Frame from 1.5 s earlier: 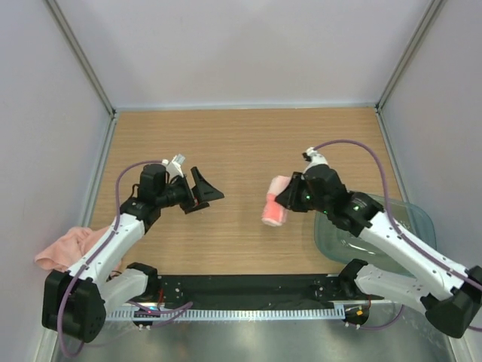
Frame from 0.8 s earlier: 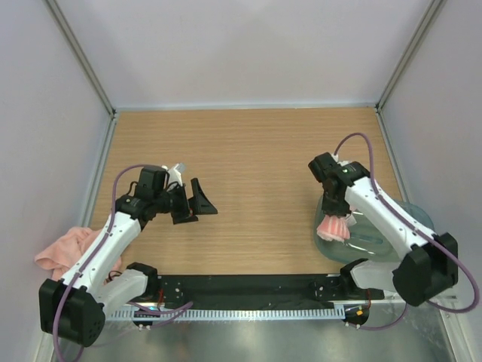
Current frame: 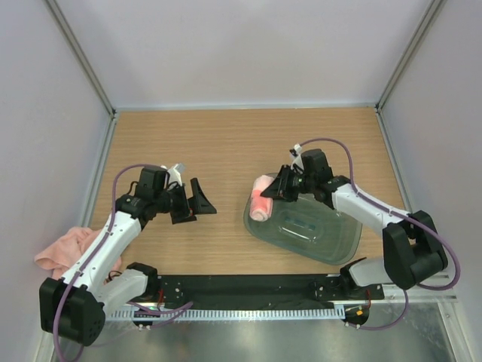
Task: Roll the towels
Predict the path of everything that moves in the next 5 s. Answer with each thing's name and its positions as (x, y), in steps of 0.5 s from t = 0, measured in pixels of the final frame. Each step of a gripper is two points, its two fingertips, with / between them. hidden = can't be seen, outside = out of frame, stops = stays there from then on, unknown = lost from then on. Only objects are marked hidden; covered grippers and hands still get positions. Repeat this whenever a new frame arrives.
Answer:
rolled pink towel with logo: (262, 198) (264, 204) (267, 210) (269, 216) (273, 216) (285, 221) (315, 227) (336, 228) stops
translucent green plastic bin: (304, 219) (304, 219) (304, 219) (304, 219) (304, 219) (317, 221) (344, 219) (361, 215) stops
long pink towel: (79, 258) (79, 258) (79, 258) (79, 258) (80, 259) (81, 259) (81, 259) (81, 259) (81, 259) (90, 254) (110, 241)
robot's left gripper: (197, 218)/(215, 210) (197, 218)/(215, 210) (197, 218)/(215, 210) (197, 218)/(215, 210) (194, 211)/(212, 203) (178, 201)/(199, 192) (165, 205)/(188, 194) (142, 214)/(165, 197) (121, 227)/(137, 204) (104, 238)/(117, 214) (129, 214)/(129, 214)
robot's right gripper: (263, 195)/(265, 196) (268, 213)/(270, 214) (268, 210)/(272, 212) (269, 211)/(283, 215) (246, 197)/(262, 199) (233, 209)/(245, 208) (268, 231)/(281, 230) (277, 223)/(290, 223) (270, 219)/(283, 218) (267, 223)/(280, 222) (268, 222)/(282, 221)

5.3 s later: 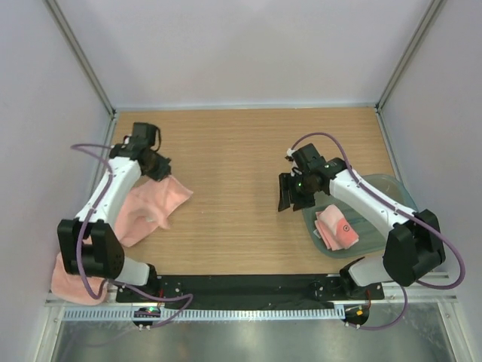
long pink towel: (120, 234) (127, 226) (133, 218) (137, 213) (137, 213) (161, 204) (203, 189) (245, 174) stops
robot's left gripper: (168, 173)/(168, 173) (214, 150)/(227, 134) (148, 169)/(168, 148) (131, 195)/(156, 177) (128, 199)/(153, 183) (136, 201)/(161, 186) (156, 213)/(180, 201) (171, 228)/(193, 220) (180, 246)/(200, 239) (189, 247)/(197, 244) (192, 243)/(192, 243)
robot's right gripper: (279, 210)/(293, 209) (276, 192)/(291, 193) (227, 211)/(240, 211) (211, 209)/(224, 209) (215, 210)/(215, 210) (270, 163)/(270, 163) (324, 130)/(324, 130) (332, 120)/(332, 120) (327, 133)/(327, 133) (326, 137)/(326, 137) (326, 140)/(326, 140)

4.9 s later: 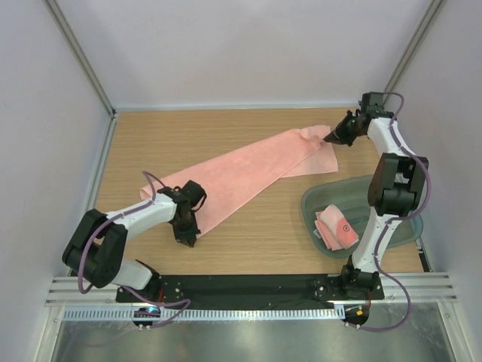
long pink towel: (246, 173) (248, 168) (248, 168) (246, 172) (246, 173) (246, 173) (246, 171) (246, 170) (244, 158) (235, 147) (228, 126)
robot's left gripper: (192, 245)/(192, 245) (191, 224)/(191, 224) (180, 183)/(180, 183) (179, 195)/(188, 192) (180, 216)/(196, 210) (181, 214)/(195, 210) (192, 213)/(192, 213) (189, 197)/(189, 197) (165, 182)/(165, 182) (159, 116)/(159, 116) (109, 110)/(109, 110)
robot's right gripper: (326, 140)/(326, 140) (326, 139)/(326, 139) (327, 114)/(327, 114) (314, 123)/(314, 123) (311, 136)/(311, 136) (312, 136)/(312, 136) (311, 137)/(311, 137) (313, 137)/(313, 137) (320, 129)/(320, 129) (309, 86)/(309, 86) (325, 78)/(325, 78)

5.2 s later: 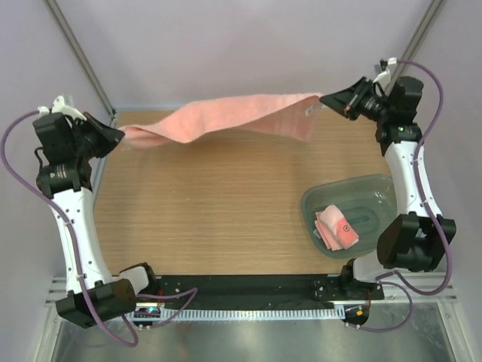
long pink towel: (226, 118) (222, 164) (221, 167) (219, 171) (218, 175) (218, 172) (219, 170) (222, 167) (223, 167) (222, 168) (215, 175)
robot's left gripper: (123, 131)/(123, 131) (130, 193)/(130, 193) (116, 210)/(124, 197) (111, 199)/(123, 178) (123, 196)/(136, 177) (130, 187)/(137, 180) (131, 161)/(131, 161) (127, 154)/(134, 150) (134, 171)/(147, 163) (149, 198)/(161, 191) (144, 203)/(153, 197)
robot's right gripper: (321, 100)/(321, 100) (308, 176)/(308, 176) (308, 182)/(321, 194) (306, 132)/(321, 144) (293, 145)/(308, 154) (295, 150)/(296, 150) (298, 130)/(298, 131) (305, 134)/(317, 143) (302, 138)/(317, 146) (281, 164)/(295, 168) (251, 205)/(266, 206)

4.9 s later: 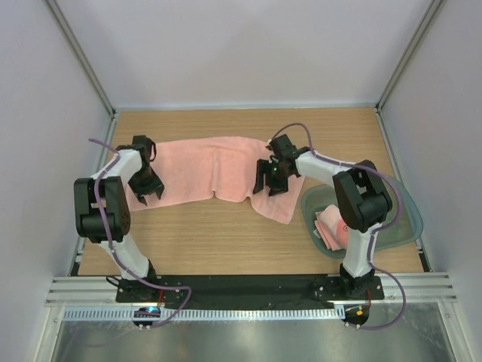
long pink towel: (214, 173) (218, 181) (218, 181) (218, 181) (218, 181) (218, 181) (218, 181) (218, 182) (218, 182) (218, 182) (213, 180)
robot's left gripper: (147, 204)/(158, 198) (136, 204)/(146, 198) (130, 212)/(146, 203) (136, 209)/(143, 205) (137, 200)/(138, 199) (117, 207)/(132, 193) (124, 209)/(134, 196) (130, 200)/(130, 200) (134, 195)/(134, 195) (138, 191)/(138, 191) (139, 190)/(139, 190)
robot's right gripper: (255, 193)/(269, 195) (265, 173)/(282, 176) (269, 200)/(288, 200) (271, 206)/(290, 206) (274, 224)/(293, 223) (269, 226)/(288, 225) (266, 225)/(284, 224) (271, 228)/(290, 227) (272, 239)/(292, 237) (280, 239)/(285, 238) (283, 228)/(283, 228)

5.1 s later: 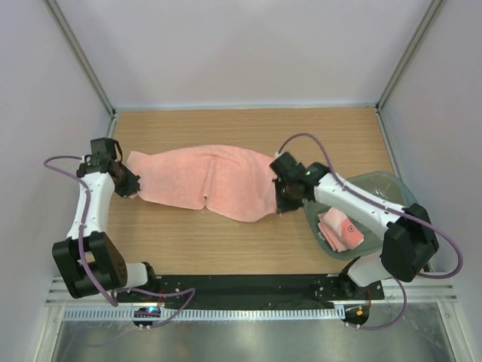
rolled pink towel with logo: (340, 229) (340, 229) (340, 229) (340, 229) (340, 229) (340, 229) (340, 229) (341, 230) (341, 230) (343, 234) (347, 239)
long pink towel: (212, 180) (220, 151) (223, 115) (223, 153) (223, 177) (222, 180) (220, 177) (214, 172) (207, 173) (203, 173) (203, 173)
robot's left gripper: (138, 189)/(138, 189) (132, 126)/(132, 126) (131, 104)/(131, 104) (131, 178)/(131, 178) (127, 207)/(140, 191) (128, 180)/(138, 168) (150, 171)/(159, 161) (134, 157)/(144, 148) (113, 160)/(124, 148) (123, 174)/(135, 162) (120, 204)/(132, 190)
robot's right gripper: (281, 210)/(281, 210) (281, 100)/(281, 100) (312, 89)/(312, 89) (309, 168)/(309, 168) (314, 173)/(328, 183) (281, 143)/(297, 149) (275, 157)/(290, 161) (273, 158)/(288, 162) (286, 169)/(302, 173) (301, 192)/(320, 196) (296, 193)/(314, 198)

